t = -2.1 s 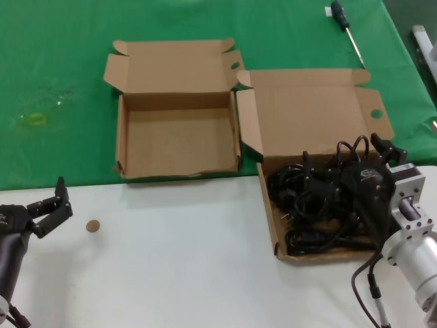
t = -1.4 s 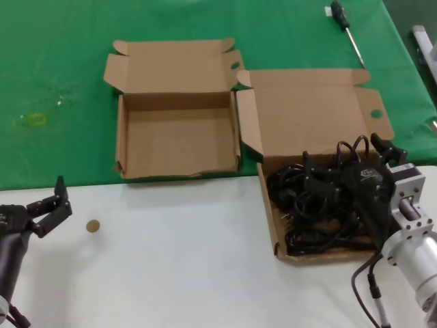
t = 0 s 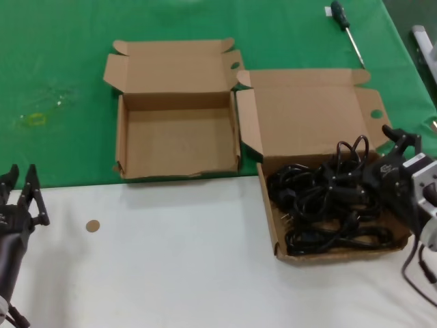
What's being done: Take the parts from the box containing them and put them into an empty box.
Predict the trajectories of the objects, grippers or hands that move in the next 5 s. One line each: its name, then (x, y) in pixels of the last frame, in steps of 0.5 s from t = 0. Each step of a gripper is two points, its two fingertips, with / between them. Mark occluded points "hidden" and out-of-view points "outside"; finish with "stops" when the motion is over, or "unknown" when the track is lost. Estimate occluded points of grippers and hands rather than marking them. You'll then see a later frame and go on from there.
bundled black power cord: (330, 182) (330, 182) (330, 182) (330, 182) (330, 182) (330, 182) (331, 179) (332, 176) (333, 164) (334, 147) (296, 128)
robot's right gripper: (327, 166)/(384, 130) (329, 186)/(363, 124) (333, 200)/(340, 127) (352, 212)/(340, 145) (350, 211)/(330, 154) (342, 202)/(323, 155) (341, 200)/(327, 171) (338, 192)/(332, 179) (343, 173)/(339, 166) (341, 156)/(340, 147) (297, 135)/(296, 125)

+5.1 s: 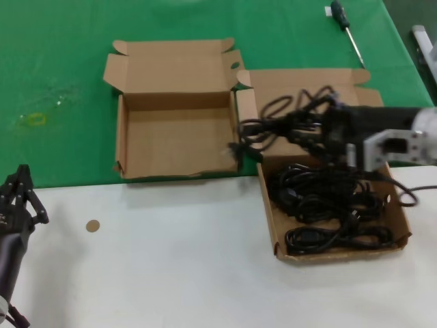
bundled black power cord: (286, 124) (234, 121) (197, 121) (190, 126) (191, 127) (191, 128) (189, 133) stops
robot's left gripper: (23, 170)/(29, 169) (23, 170)/(29, 169) (23, 170)/(29, 169) (23, 170)/(29, 169) (23, 170)/(29, 169) (23, 170)/(29, 169) (23, 170)/(29, 169) (23, 170)/(29, 169) (23, 170)/(30, 169) (16, 171)/(36, 170) outside/(50, 172)
robot's right gripper: (283, 132)/(282, 122) (225, 124)/(224, 114) (200, 130)/(198, 121) (188, 135)/(187, 126) (191, 134)/(190, 126) (192, 136)/(190, 123) (195, 141)/(190, 114) (201, 145)/(196, 97) (205, 151)/(203, 88) (206, 152)/(223, 87) (218, 150)/(254, 91)

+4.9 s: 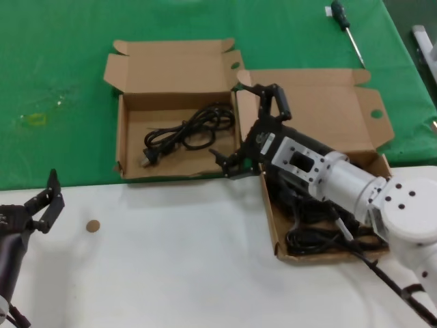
robot's left gripper: (4, 174)/(47, 172) outside/(57, 175) outside/(61, 178) stops
robot's right gripper: (214, 150)/(247, 90) (237, 149)/(285, 100) (271, 150)/(331, 118) (307, 155)/(372, 138) stops

